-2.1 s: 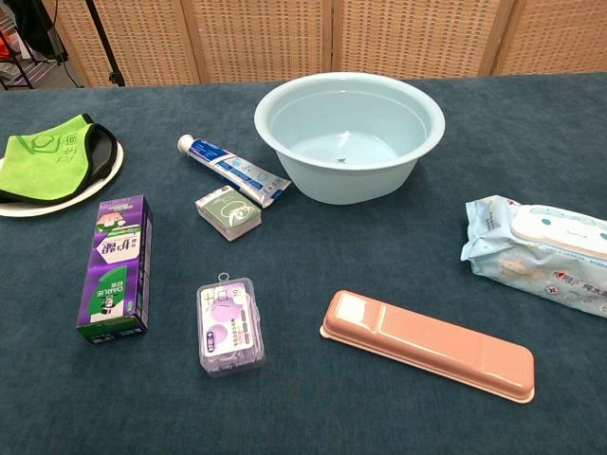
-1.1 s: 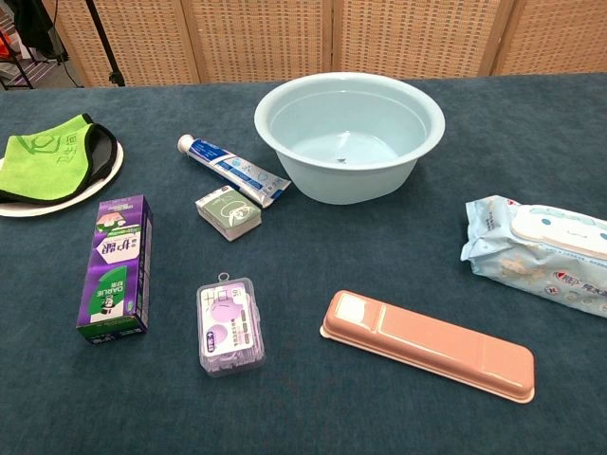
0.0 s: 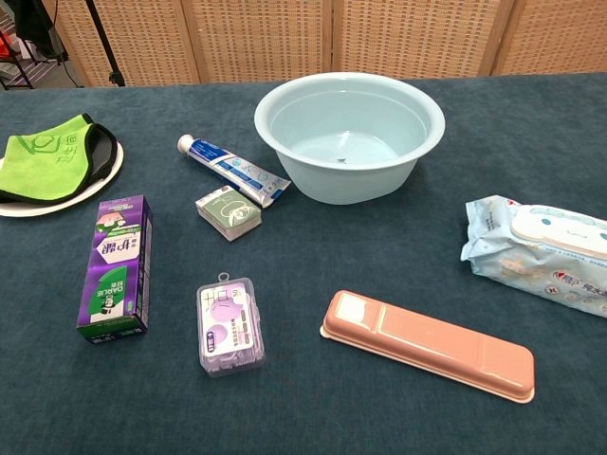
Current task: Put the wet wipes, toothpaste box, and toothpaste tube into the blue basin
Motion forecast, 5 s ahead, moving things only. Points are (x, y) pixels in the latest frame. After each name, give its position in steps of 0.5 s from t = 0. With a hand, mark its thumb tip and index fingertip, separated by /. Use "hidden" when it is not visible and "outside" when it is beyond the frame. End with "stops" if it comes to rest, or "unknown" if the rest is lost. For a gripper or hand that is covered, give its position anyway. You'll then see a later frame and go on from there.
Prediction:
light blue wet wipes pack: (550, 254) (550, 254) (550, 254) (550, 254) (553, 253) (556, 244) (547, 207) (528, 153) (480, 140) (423, 140) (391, 118)
right robot hand: outside (605, 294)/(585, 187) (605, 296)/(529, 190) (579, 296)/(513, 199) (576, 292)/(526, 204) (579, 280)/(534, 195) (571, 244)/(527, 158) (549, 190)/(505, 100) (498, 176)/(455, 87) (438, 174)/(396, 89) (409, 150)/(366, 69)

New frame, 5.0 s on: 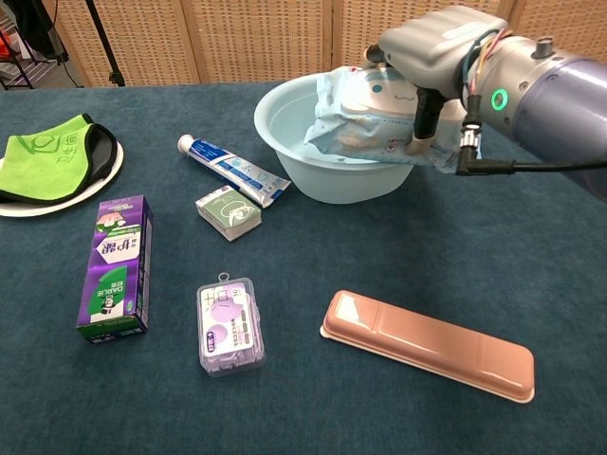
light blue wet wipes pack: (391, 118) (346, 127) (329, 129) (330, 125) (332, 133) stops
right robot hand: (409, 150)/(366, 69) (362, 156)/(320, 79) (342, 150)/(296, 67) (350, 123)/(298, 27) (382, 100)/(329, 3) (472, 78)/(427, 0) (566, 184)/(514, 61) (605, 242)/(586, 125) outside outside outside

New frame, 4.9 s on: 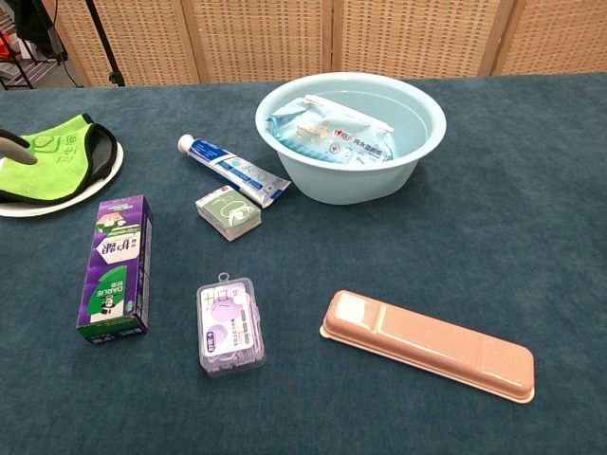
purple toothpaste box: (118, 268) (118, 268) (118, 268) (118, 268) (109, 271) (111, 252) (118, 212) (143, 152) (169, 102) (204, 46) (265, 20)
left robot hand: (0, 246)/(35, 161) (18, 267)/(123, 187) (74, 294)/(175, 220) (68, 313)/(170, 242) (73, 303)/(142, 263) (83, 278)/(139, 239) (88, 231)/(142, 191) (121, 172)/(165, 130) (147, 120)/(187, 74) (182, 62)/(218, 15) (241, 32)/(273, 0)

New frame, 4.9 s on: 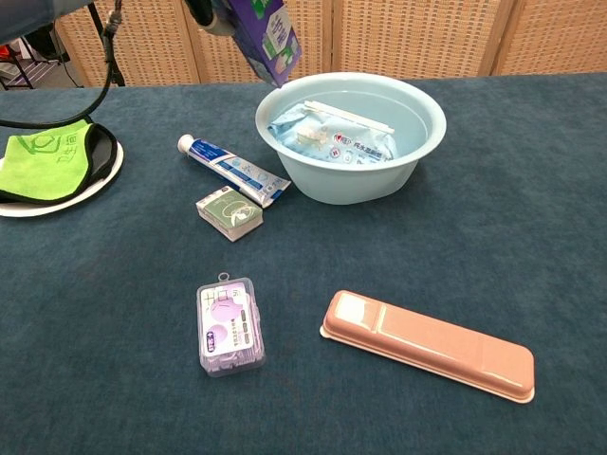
purple toothpaste box: (257, 18) (295, 28) (325, 44) (342, 68) (378, 97) (399, 110) stops
left robot hand: (232, 30)/(265, 0) (276, 40)/(306, 0) (308, 59)/(337, 7) (319, 74)/(352, 9) (308, 66)/(347, 3) (256, 66)/(304, 0) (180, 114)/(236, 45) (148, 174)/(216, 107) (135, 213)/(213, 147) (142, 222)/(210, 160) (173, 230)/(231, 171)

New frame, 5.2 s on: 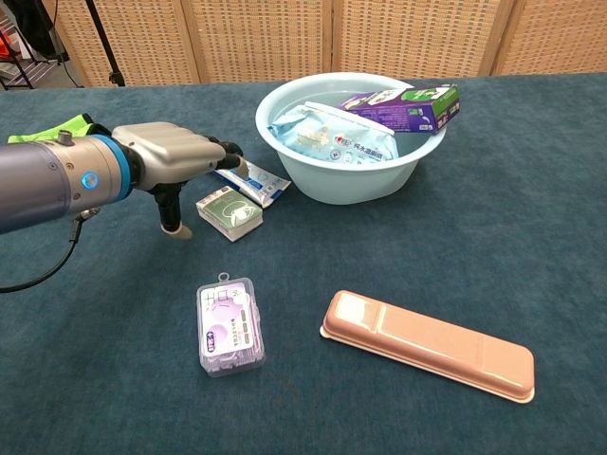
small green tissue pack: (230, 213) (230, 213) (230, 213) (230, 213) (228, 215) (218, 213) (210, 159) (231, 90) (292, 87) (345, 111) (350, 137)
left robot hand: (191, 235)/(246, 177) (209, 240)/(259, 185) (215, 239)/(259, 191) (217, 240)/(258, 199) (219, 233)/(253, 202) (211, 225)/(234, 201) (200, 173)/(226, 147) (223, 104)/(243, 71) (284, 101)/(302, 67) (336, 126)/(353, 93) (345, 142)/(368, 93)

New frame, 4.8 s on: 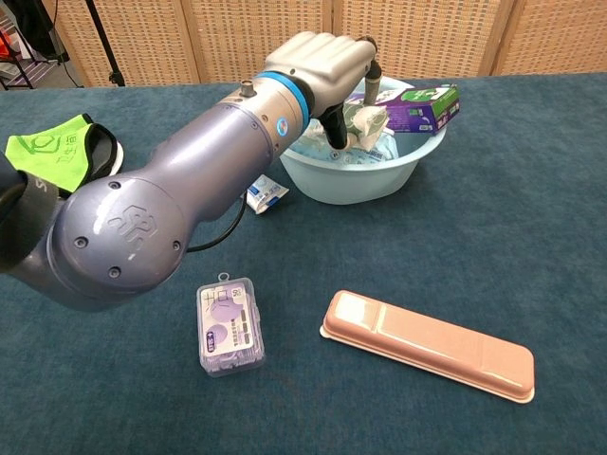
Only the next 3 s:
small green tissue pack: (361, 125) (332, 155) stops
left robot hand: (351, 141)/(368, 106) (337, 143)/(367, 72) (248, 104)/(279, 22) (37, 126)/(82, 23) outside outside outside

